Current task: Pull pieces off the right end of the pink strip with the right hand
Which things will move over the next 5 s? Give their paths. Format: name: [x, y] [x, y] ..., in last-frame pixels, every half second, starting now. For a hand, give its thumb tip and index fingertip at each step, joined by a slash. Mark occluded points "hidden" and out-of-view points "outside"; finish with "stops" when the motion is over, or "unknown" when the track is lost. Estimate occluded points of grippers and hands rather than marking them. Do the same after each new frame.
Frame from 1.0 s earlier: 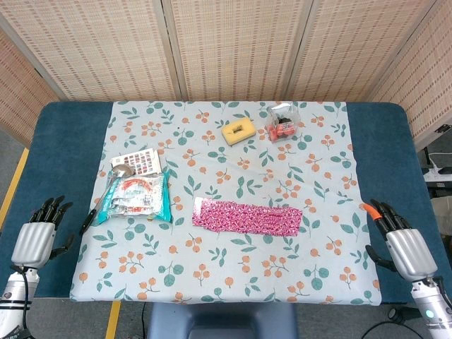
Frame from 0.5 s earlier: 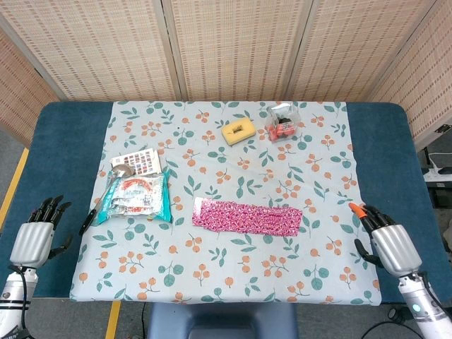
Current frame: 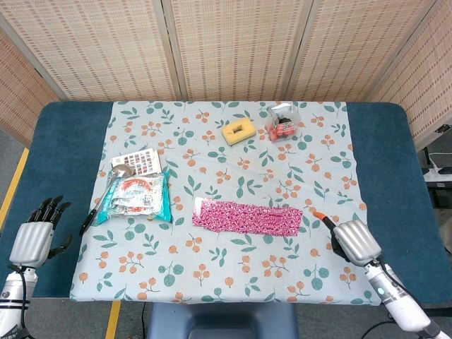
pink patterned card: [292, 222] [292, 222] [292, 222] [292, 222] [299, 223] [316, 236] [322, 249] stops
pink patterned card: [288, 222] [288, 222] [288, 222] [288, 222] [288, 222] [288, 222] [288, 222] [288, 221] [286, 219] [292, 213] [307, 204]
right robot hand: [333, 242]/[314, 213] [316, 242]/[299, 219] [311, 241]/[295, 216] [308, 241]/[294, 218] [316, 244]/[303, 220] [331, 253]/[319, 231] [324, 251]/[312, 231] [309, 243]/[298, 225] [303, 239]/[293, 221] [306, 233]/[295, 215] [318, 224]/[309, 206]

